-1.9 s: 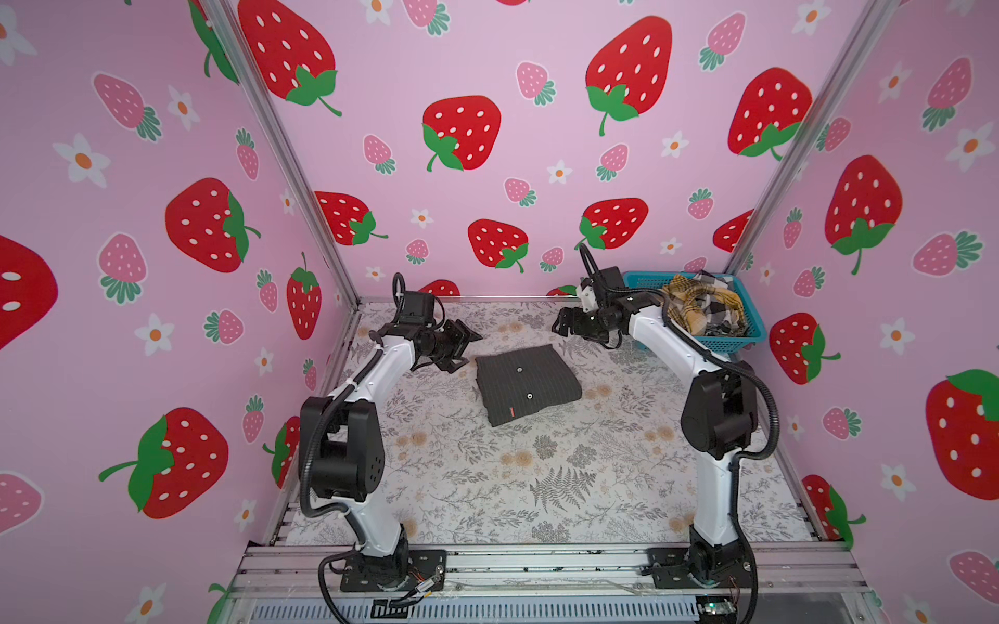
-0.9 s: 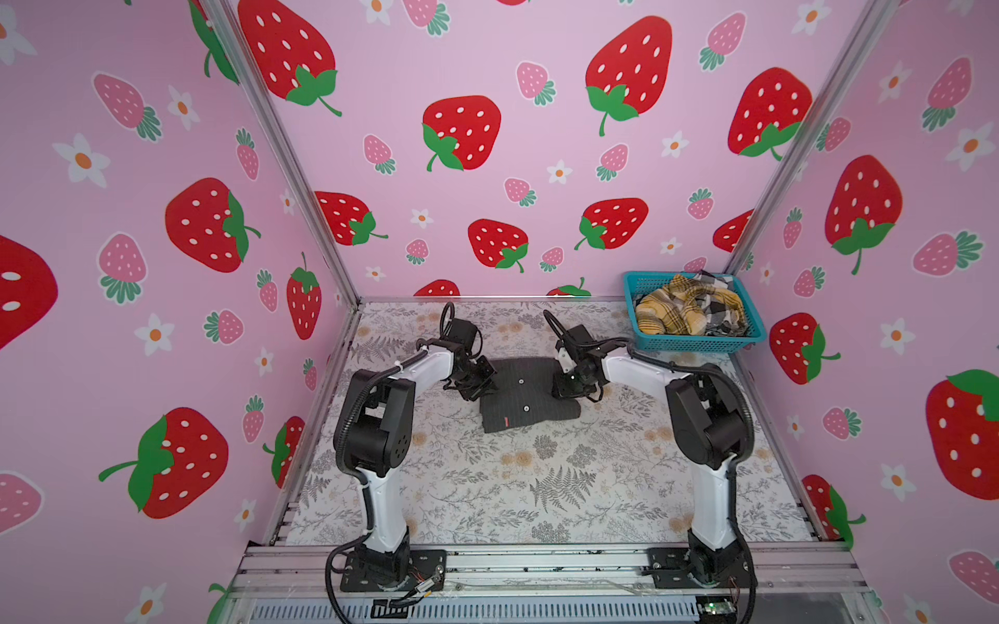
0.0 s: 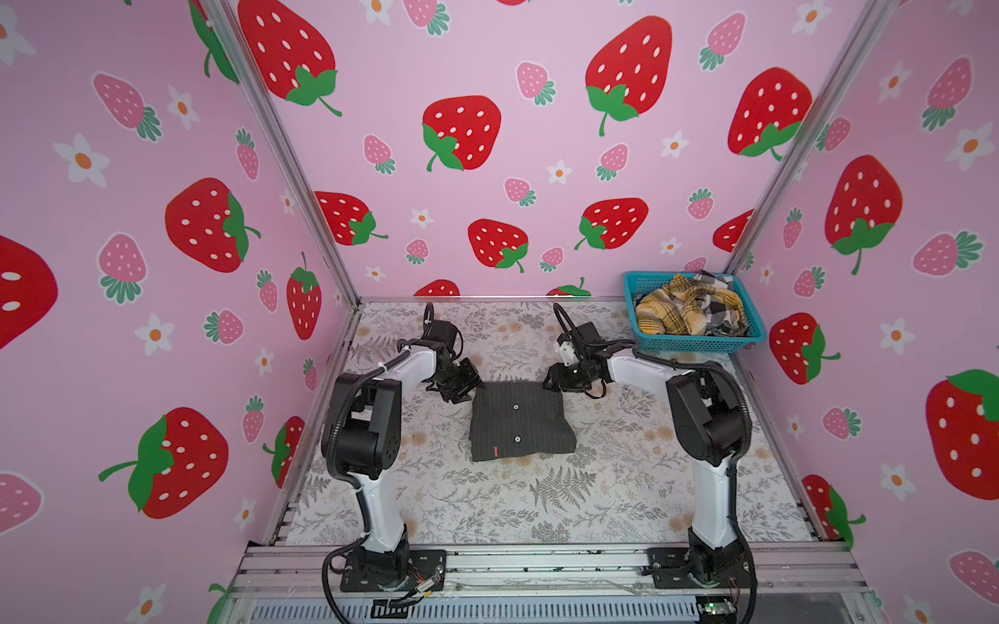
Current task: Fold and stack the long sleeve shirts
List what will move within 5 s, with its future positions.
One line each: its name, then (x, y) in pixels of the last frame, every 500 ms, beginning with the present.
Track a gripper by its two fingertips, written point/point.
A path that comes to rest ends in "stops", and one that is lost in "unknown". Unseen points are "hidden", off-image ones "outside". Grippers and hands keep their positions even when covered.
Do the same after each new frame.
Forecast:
robot's left gripper: (473, 397)/(485, 387) (479, 390)/(479, 390) (469, 402)/(481, 390) (469, 372)/(475, 366) (487, 417)/(487, 417) (486, 433)/(487, 433) (455, 376)/(472, 368) (437, 424)/(453, 405) (448, 448)/(466, 422) (454, 431)/(470, 404) (462, 428)/(476, 401)
robot's right gripper: (544, 385)/(558, 386) (547, 378)/(549, 378) (539, 377)/(552, 378) (554, 376)/(566, 375) (557, 408)/(561, 407) (559, 411)/(562, 411) (560, 403)/(565, 402) (569, 423)/(573, 423) (558, 449)/(562, 448) (556, 414)/(561, 414) (553, 415)/(557, 415)

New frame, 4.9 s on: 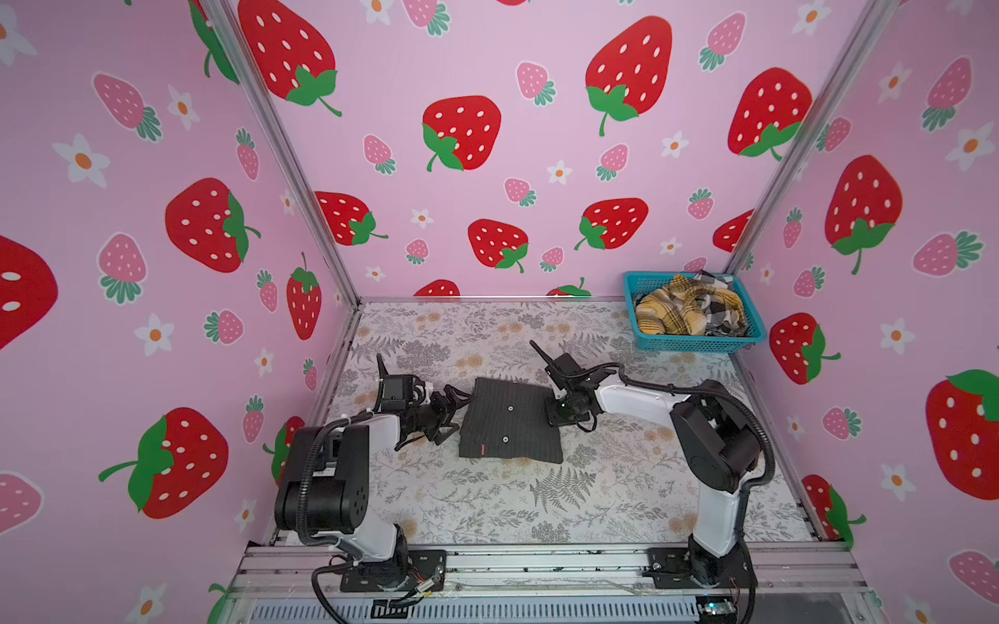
dark grey folded shirt: (510, 420) (515, 417) (516, 413) (518, 412) (496, 406) (409, 390) (492, 407) (470, 446) (465, 446) (464, 445) (510, 448)
robot's left gripper: (458, 428)/(473, 401) (482, 424)/(493, 399) (497, 415)/(504, 397) (500, 409)/(501, 406) (484, 408)/(486, 406) (410, 365)/(414, 364) (460, 412)/(480, 422) (512, 411)/(554, 420) (427, 433)/(435, 428) (438, 453)/(441, 450) (484, 452)/(501, 444)
robot's right gripper: (552, 418)/(556, 418) (550, 404)/(552, 404) (547, 402)/(549, 402) (548, 401)/(549, 401) (570, 379)/(573, 379) (590, 398)/(592, 398) (617, 404)/(621, 405) (624, 412)/(641, 416) (508, 436)/(517, 432) (501, 450)/(507, 448) (562, 449)/(569, 448)

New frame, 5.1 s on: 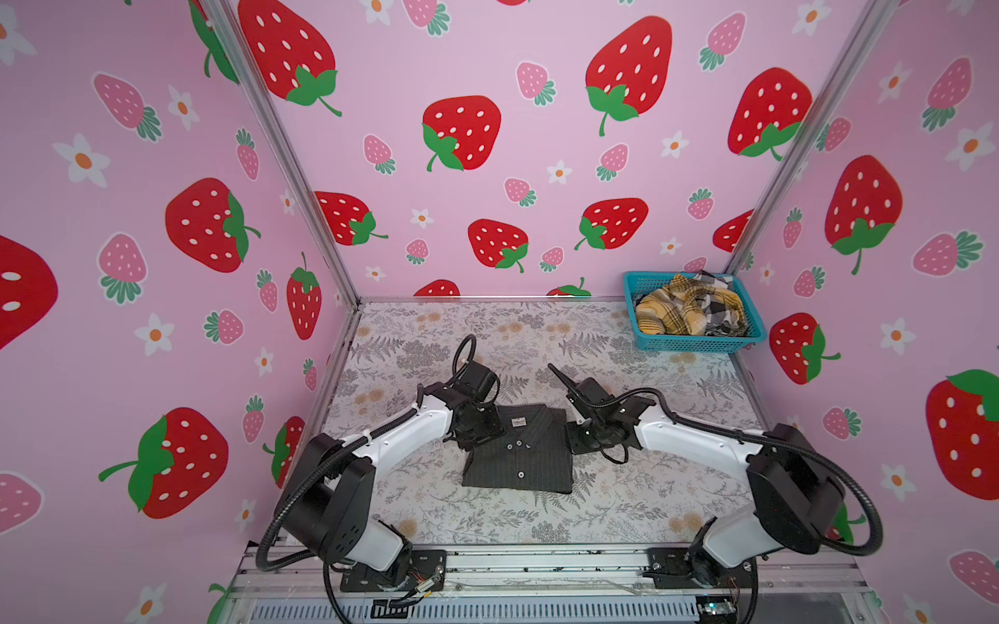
robot's left gripper: (485, 442)/(505, 433) (487, 457)/(489, 456) (489, 468)/(492, 467) (474, 423)/(491, 413) (475, 416)/(491, 408) (488, 411)/(498, 407) (484, 409)/(498, 404) (493, 416)/(499, 414) (502, 404)/(503, 404) (482, 397)/(503, 393) (438, 419)/(463, 405)
robot's right gripper: (566, 444)/(574, 443) (516, 459)/(520, 457) (532, 479)/(536, 477) (545, 405)/(564, 403) (538, 412)/(551, 410) (539, 412)/(546, 411) (541, 413)/(545, 412) (542, 411)/(545, 410) (550, 409)/(552, 408) (544, 404)/(562, 402) (542, 448)/(553, 445)

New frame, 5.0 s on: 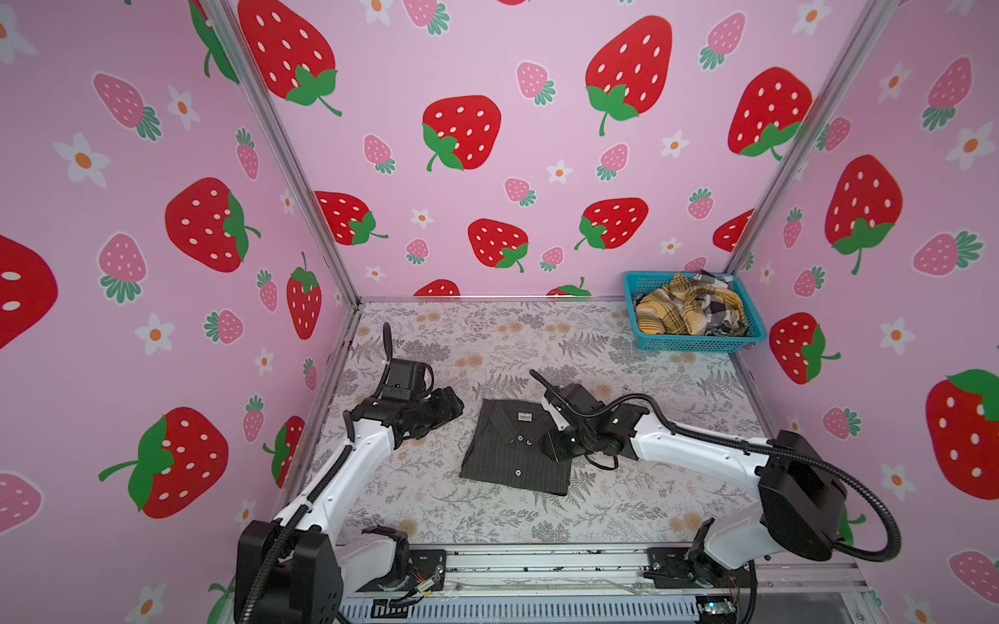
dark grey folded shirt: (520, 446) (520, 446) (520, 446) (520, 446) (528, 445) (531, 443) (529, 441) (509, 430) (457, 403) (401, 378) (377, 367)
robot's left gripper: (438, 419)/(463, 405) (447, 462)/(470, 439) (466, 459)/(487, 436) (473, 456)/(492, 433) (483, 450)/(495, 435) (491, 448)/(502, 434) (495, 443)/(503, 432) (487, 439)/(488, 438) (415, 401)/(417, 400) (368, 382)/(370, 381) (342, 372)/(343, 371)
robot's right gripper: (542, 448)/(553, 445) (556, 458)/(562, 458) (550, 436)/(559, 435) (572, 437)/(581, 438) (570, 439)/(577, 439) (569, 444)/(574, 445) (567, 442)/(572, 442) (570, 424)/(574, 425) (575, 406)/(580, 407) (578, 426)/(582, 426) (572, 422)/(577, 423)

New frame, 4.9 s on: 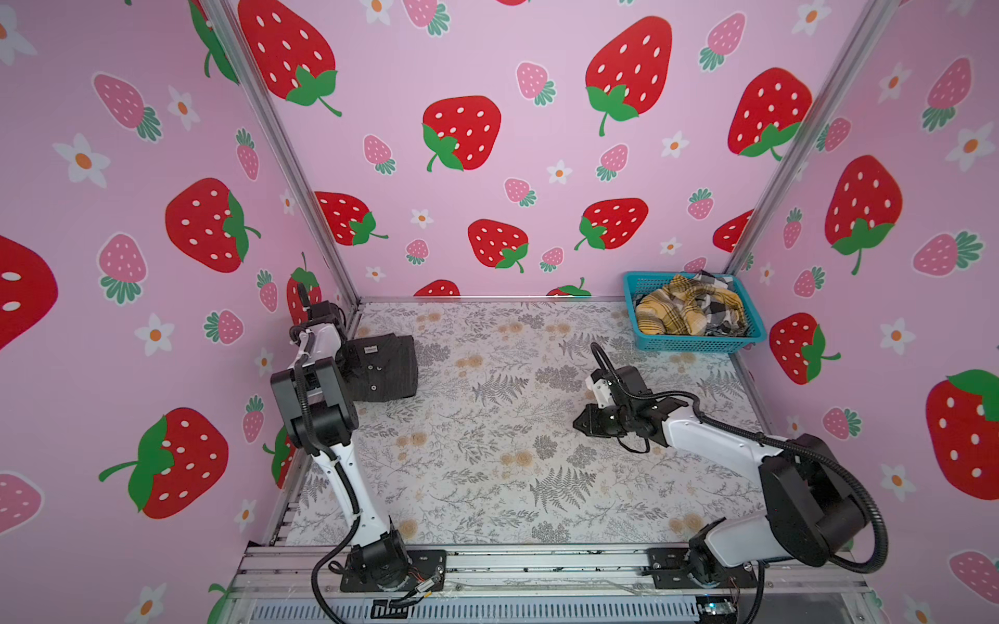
robot's left gripper: (342, 375)/(343, 375) (328, 376)/(348, 369) (322, 362)/(323, 362) (334, 391)/(334, 390) (328, 376)/(339, 368) (392, 342)/(417, 332) (384, 397)/(424, 387) (370, 404)/(408, 394) (397, 391)/(432, 387) stops
robot's right gripper: (574, 424)/(578, 425) (570, 413)/(576, 414) (569, 411)/(573, 412) (571, 413)/(575, 413) (574, 407)/(578, 407) (604, 366)/(634, 371) (658, 390)/(694, 402) (700, 394)/(737, 413) (668, 381)/(709, 388) (659, 380)/(698, 382) (658, 380)/(698, 381)

